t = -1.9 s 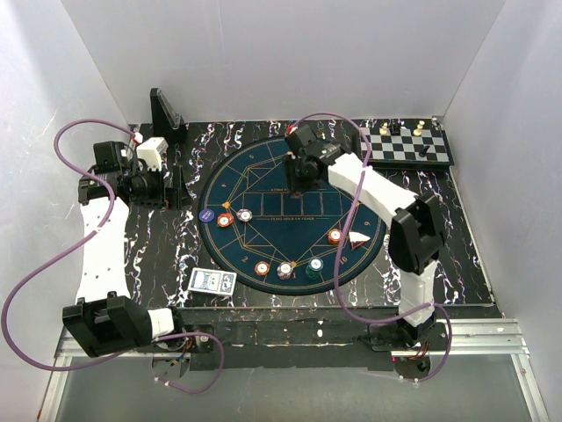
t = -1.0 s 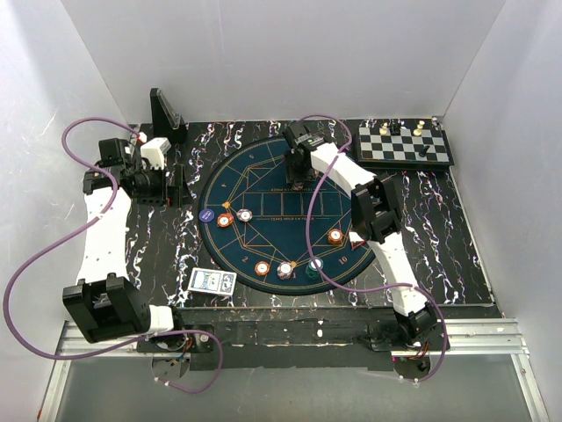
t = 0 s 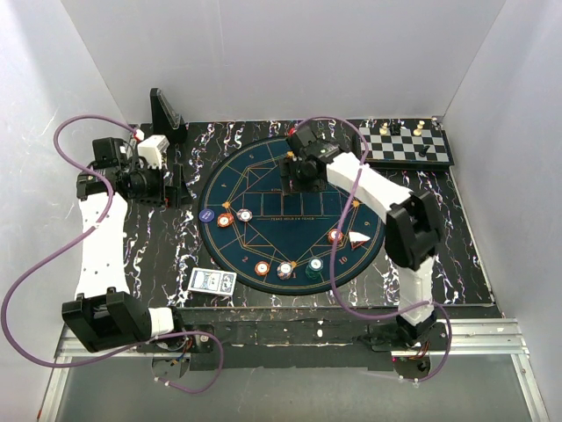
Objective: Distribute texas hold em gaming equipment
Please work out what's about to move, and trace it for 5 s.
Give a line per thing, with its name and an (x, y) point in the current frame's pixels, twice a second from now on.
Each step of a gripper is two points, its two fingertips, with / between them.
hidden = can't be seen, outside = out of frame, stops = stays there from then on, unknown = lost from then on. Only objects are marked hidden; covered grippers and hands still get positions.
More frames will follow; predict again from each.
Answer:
white poker chip stack: (285, 268) (285, 268) (285, 268) (285, 268) (285, 268) hidden (347, 205) (348, 211) (348, 214) (348, 214) hidden
right gripper: (284, 194)/(309, 192) (276, 237)/(301, 229) (272, 269)/(295, 259) (279, 274)/(293, 265) (279, 270)/(293, 262) (297, 246)/(311, 242) (339, 204)/(354, 204) (339, 210)/(355, 210) (331, 206)/(354, 206) (299, 222)/(326, 217) (299, 265)/(327, 255)

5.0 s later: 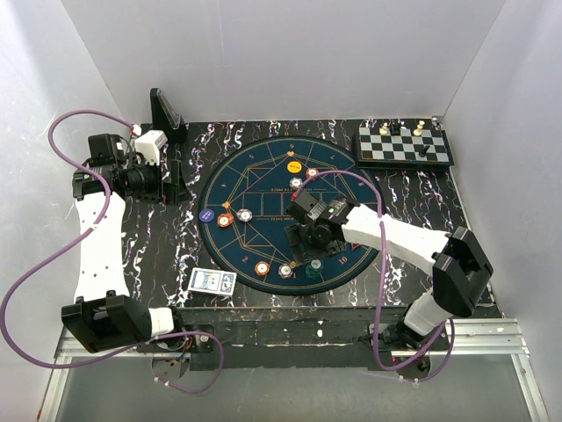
teal poker chip stack: (315, 265) (315, 265) (315, 264) (315, 262) hidden (258, 224) (247, 236) stops
right gripper: (299, 265)/(327, 255) (300, 269)/(325, 261) (307, 267)/(323, 261) (302, 259)/(318, 254) (274, 231)/(289, 227) (250, 225)/(265, 219) (239, 237)/(254, 231) (234, 237)/(251, 230) (234, 241)/(258, 230) (265, 253)/(291, 244) (296, 266)/(324, 258)

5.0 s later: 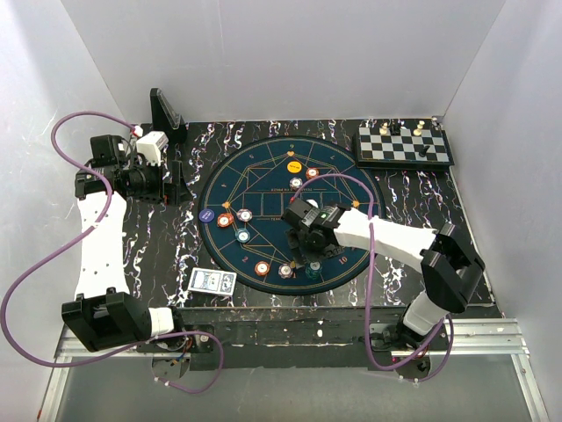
teal poker chip stack: (314, 267) (314, 267) (314, 267) (314, 266) hidden hidden (332, 172) stops
right gripper: (298, 266)/(326, 258) (302, 271)/(325, 264) (306, 269)/(323, 264) (311, 244)/(327, 240) (321, 180)/(336, 180) (323, 175)/(338, 175) (325, 171)/(340, 172) (317, 208)/(337, 207) (309, 247)/(333, 243) (298, 272)/(326, 266) (302, 268)/(326, 263)

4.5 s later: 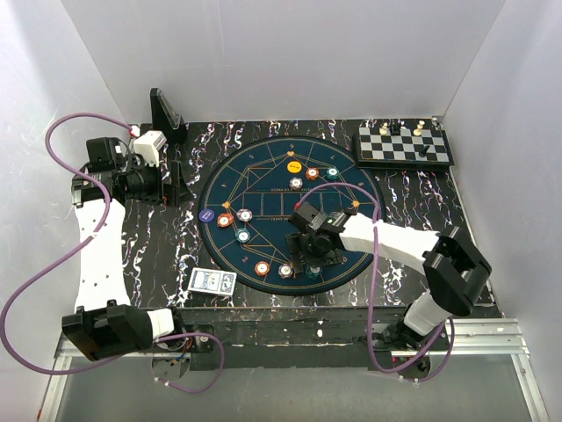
teal poker chip stack: (313, 270) hidden hidden hidden (339, 259) stops
left gripper: (177, 206)/(192, 198) (177, 206)/(192, 198) (177, 207)/(192, 199) (177, 207)/(192, 200) (177, 210)/(193, 201) (179, 233)/(198, 224) (187, 286)/(214, 276) (191, 294)/(207, 274) (196, 299)/(204, 272) (199, 302)/(208, 273) (200, 298)/(209, 270)
right gripper: (298, 273)/(325, 266) (303, 268)/(326, 263) (308, 264)/(327, 260) (313, 259)/(328, 257) (331, 259)/(346, 258) (325, 259)/(349, 258) (327, 235)/(350, 236) (323, 229)/(347, 231) (321, 226)/(344, 228) stops

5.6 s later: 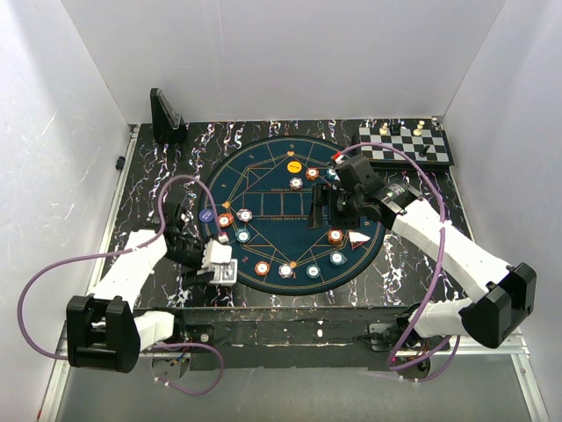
blue and white card deck: (216, 272) (231, 232) (237, 215) stops
left gripper: (198, 286)/(209, 262) (217, 248)/(221, 223) (227, 230)/(228, 205) (231, 227)/(230, 201) (235, 223)/(232, 198) (235, 227)/(234, 202) (233, 231)/(234, 206) (232, 230)/(234, 206) (231, 229)/(234, 206) stops
right gripper: (312, 227)/(337, 228) (276, 207)/(292, 216) (257, 201)/(268, 212) (248, 203)/(259, 212) (240, 206)/(249, 212) (239, 206)/(249, 212) (239, 207)/(249, 212) (238, 210)/(249, 217) (240, 213)/(250, 222) stops

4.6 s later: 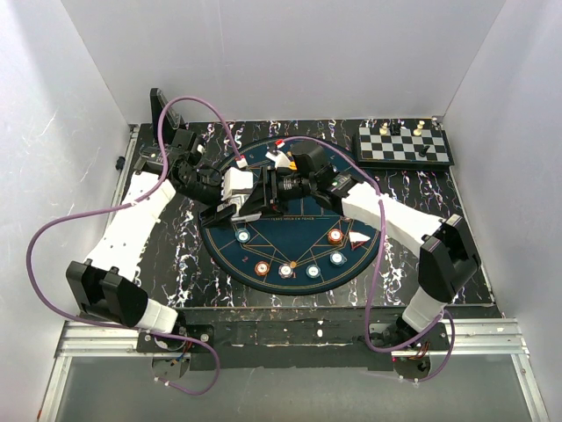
blue and white card deck: (238, 209) (239, 212) (242, 222) (242, 227) stops
left gripper: (231, 223)/(234, 203) (232, 226)/(234, 206) (235, 238)/(237, 213) (235, 244)/(238, 216) (235, 246)/(239, 219) (236, 246)/(240, 220) (236, 247)/(241, 223) (236, 248)/(241, 227) (236, 248)/(242, 227) (237, 246)/(245, 226) (237, 244)/(247, 225)
right gripper: (239, 211)/(249, 216) (243, 214)/(253, 218) (243, 213)/(252, 217) (242, 215)/(251, 220) (241, 216)/(250, 221) (240, 217)/(249, 221) (239, 218)/(249, 223) (240, 218)/(258, 228) stops

